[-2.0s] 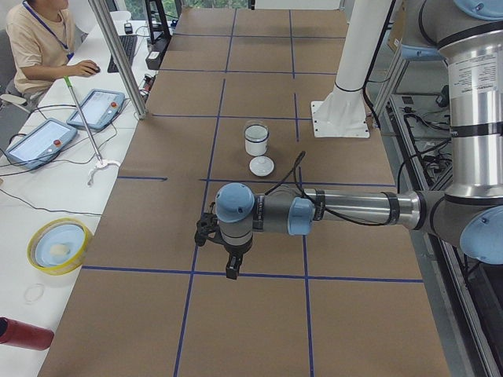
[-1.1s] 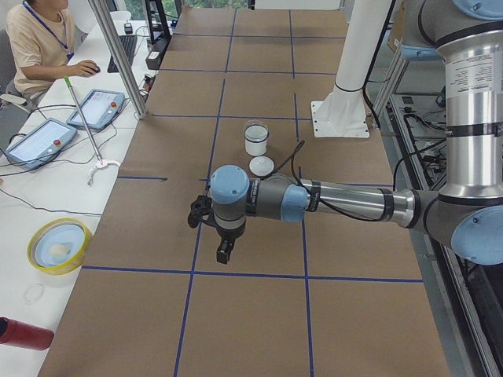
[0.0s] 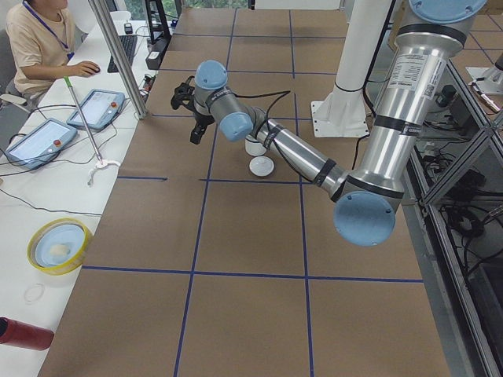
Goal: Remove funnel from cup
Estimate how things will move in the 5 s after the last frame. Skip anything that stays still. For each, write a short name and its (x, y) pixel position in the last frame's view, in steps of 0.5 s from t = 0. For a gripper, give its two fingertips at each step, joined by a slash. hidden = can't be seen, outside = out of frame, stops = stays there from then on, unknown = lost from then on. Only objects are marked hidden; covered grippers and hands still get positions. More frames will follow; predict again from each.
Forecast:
clear glass funnel: (256, 130) (256, 130) (256, 130) (256, 130) (256, 130) (256, 130) (257, 130) (254, 122) (242, 115) (218, 112) (196, 127)
robot's left gripper: (198, 142)/(208, 122) (220, 132)/(227, 113) (236, 119)/(238, 102) (252, 120)/(252, 104) (257, 126)/(257, 113) (258, 124)/(258, 118) (258, 121)/(258, 120) (255, 116)/(255, 116) (248, 100)/(248, 99) (217, 96)/(217, 95) (184, 119)/(184, 119)

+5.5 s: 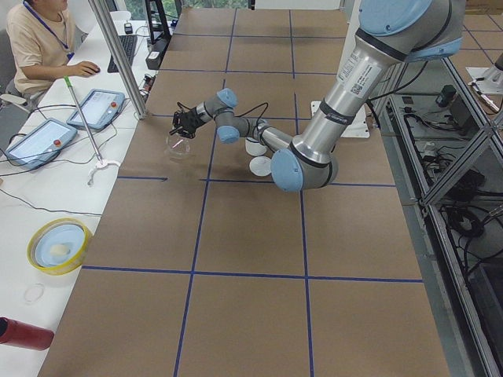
robot's left gripper: (172, 134)/(172, 134) (173, 140)/(170, 136) (182, 140)/(177, 122) (205, 145)/(209, 126) (231, 168)/(239, 150) (244, 174)/(251, 158) (253, 164)/(260, 149) (257, 165)/(262, 153) (257, 165)/(261, 156) stops

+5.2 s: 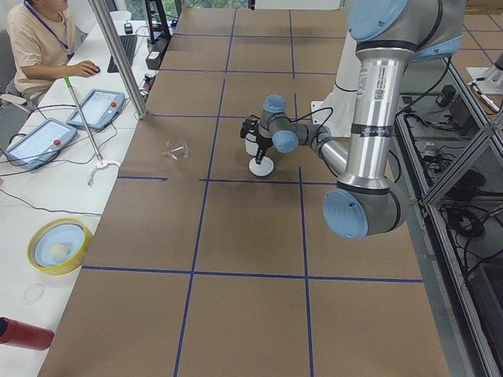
white round lid: (262, 166) (257, 148) (254, 133) (253, 125) (255, 127) (256, 129) stops
robot's left gripper: (259, 163)/(261, 158) (254, 152)/(256, 146) (251, 127)/(253, 122) (251, 123)/(252, 117) (254, 125)/(255, 120) (254, 127)/(255, 122) (254, 128)/(255, 123) stops

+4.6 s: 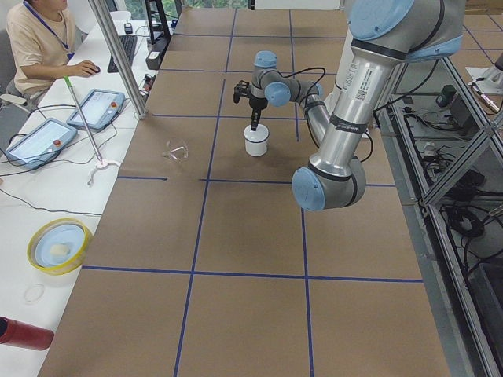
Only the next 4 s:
robot's left gripper: (254, 130)/(255, 125) (252, 131)/(255, 120) (227, 141)/(238, 127) (218, 201)/(227, 181) (224, 253)/(232, 228) (234, 273)/(240, 245) stops

